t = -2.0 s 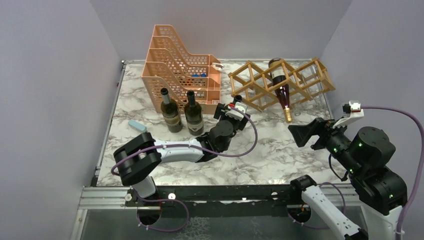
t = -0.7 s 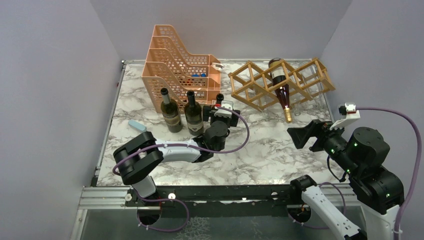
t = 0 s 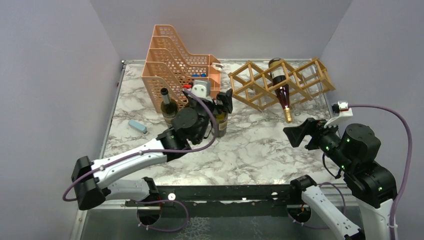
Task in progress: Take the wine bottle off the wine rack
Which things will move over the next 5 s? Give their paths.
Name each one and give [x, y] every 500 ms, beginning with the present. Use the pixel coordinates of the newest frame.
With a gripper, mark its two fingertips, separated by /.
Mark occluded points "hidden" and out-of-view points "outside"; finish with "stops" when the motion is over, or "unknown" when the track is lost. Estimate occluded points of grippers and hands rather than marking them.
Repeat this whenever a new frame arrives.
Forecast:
red wine bottle with gold foil: [280, 86] [280, 86] [280, 86] [280, 86] [280, 86] [278, 83] [277, 83] [277, 88] [277, 91] [278, 98] [279, 104]
robot's left gripper: [208, 85]/[231, 89] [203, 75]/[228, 89] [171, 81]/[197, 90] [168, 84]/[192, 91] [167, 84]/[191, 91] [167, 83]/[190, 90] [167, 83]/[191, 90] [167, 83]/[191, 90] [167, 83]/[191, 90] [185, 85]/[206, 97] [190, 86]/[210, 99]
robot's right gripper: [285, 127]/[304, 126] [271, 121]/[288, 121] [273, 109]/[293, 112] [280, 104]/[296, 109] [274, 103]/[286, 106] [270, 99]/[278, 102] [269, 99]/[276, 102] [269, 103]/[276, 106] [270, 106]/[277, 108] [271, 111]/[277, 114] [272, 118]/[279, 120]

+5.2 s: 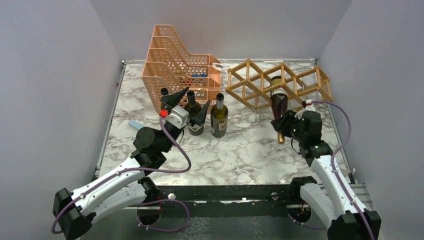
red wine bottle with gold foil: [279, 105] [281, 114] [282, 127] [279, 139] [273, 146] [268, 152] [267, 154] [261, 155] [245, 154] [223, 149] [200, 141]
robot's left gripper: [190, 86]/[210, 99] [192, 87]/[211, 100] [193, 88]/[213, 101] [215, 98]/[227, 120] [264, 146]/[261, 170] [275, 150]/[270, 170] [281, 152]/[278, 166] [276, 152]/[274, 166] [265, 145]/[267, 159] [239, 138]/[246, 150] [200, 123]/[210, 129]
robot's right gripper: [273, 121]/[280, 124] [275, 129]/[281, 132] [279, 144]/[286, 148] [277, 151]/[284, 154] [273, 160]/[280, 162] [271, 166]/[278, 168] [270, 168]/[277, 169] [269, 156]/[280, 156] [278, 128]/[295, 126] [283, 114]/[302, 113] [278, 116]/[296, 116]

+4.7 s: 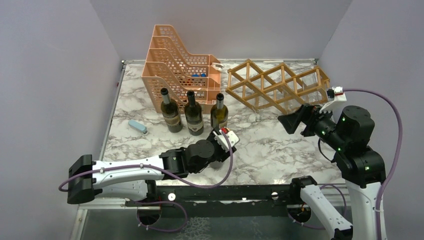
red wine bottle with gold foil: [215, 147] [189, 137] [175, 134] stops
robot's left gripper: [226, 133]/[234, 142] [185, 117]/[196, 121] [168, 115]/[179, 117] [165, 115]/[180, 117] [154, 108]/[178, 111] [146, 87]/[173, 95] [176, 69]/[202, 82] [151, 80]/[180, 89] [136, 87]/[165, 93] stops
robot's right gripper: [280, 116]/[298, 115] [277, 117]/[295, 117] [277, 117]/[295, 117] [276, 119]/[293, 119] [274, 119]/[292, 120] [268, 123]/[284, 124] [263, 122]/[278, 124] [260, 114]/[274, 117] [262, 107]/[276, 111] [286, 98]/[305, 104] [268, 102]/[279, 104]

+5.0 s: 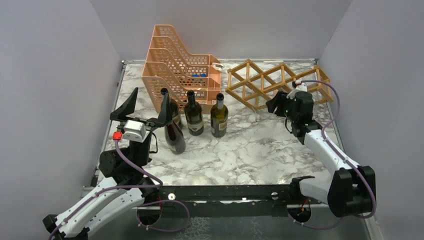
clear glass bottle: [256, 90] [256, 90] [255, 80] stops
robot's left gripper: [138, 87]/[167, 92] [141, 87]/[170, 92] [142, 86]/[171, 92] [143, 86]/[171, 92] [146, 86]/[174, 92] stops
robot's right gripper: [267, 102]/[278, 104] [259, 101]/[267, 102] [255, 93]/[263, 94] [259, 89]/[271, 90] [286, 99]/[303, 106] [290, 103]/[305, 112] [290, 105]/[301, 112] [297, 101]/[307, 108] [295, 100]/[304, 106] [295, 103]/[301, 107] [294, 106]/[299, 110]

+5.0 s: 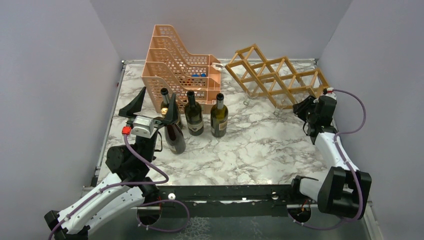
clear glass bottle: [303, 92] [301, 99] [299, 106] [298, 110] [296, 117] [296, 121] [299, 116] [300, 112] [285, 112] [267, 121] [258, 131]
robot's left gripper: [146, 86]/[174, 92] [147, 86]/[174, 92] [149, 86]/[177, 92] [152, 86]/[179, 93] [152, 86]/[179, 93] [152, 86]/[179, 93] [153, 86]/[180, 93] [153, 86]/[180, 93] [155, 86]/[181, 93] [176, 78]/[199, 91] [238, 95]/[247, 123]
robot's right gripper: [294, 106]/[299, 109] [293, 115]/[298, 118] [291, 123]/[296, 127] [290, 128]/[294, 132] [288, 134]/[293, 138] [289, 137]/[294, 142] [294, 132]/[299, 136] [299, 126]/[304, 131] [287, 126]/[292, 129] [275, 133]/[280, 135] [270, 139]/[275, 140]

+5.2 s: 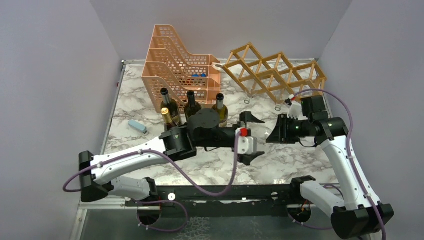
clear glass bottle: [256, 133] [256, 133] [256, 133] [253, 134] [237, 135] [217, 137] [197, 138] [192, 137] stops
robot's left gripper: [265, 122]/[265, 150] [270, 131]/[265, 154] [270, 127]/[265, 147] [268, 131]/[265, 145] [252, 138]/[253, 151] [222, 123]/[231, 134] [198, 119]/[210, 123] [190, 121]/[203, 123] [188, 123]/[201, 125] [188, 122]/[207, 127] [189, 116]/[210, 123]
robot's right gripper: [267, 141]/[272, 141] [267, 142]/[272, 142] [266, 143]/[271, 143] [266, 143]/[272, 143] [268, 126]/[285, 125] [272, 115]/[292, 113] [271, 116]/[290, 115] [270, 118]/[289, 117] [269, 119]/[288, 119] stops

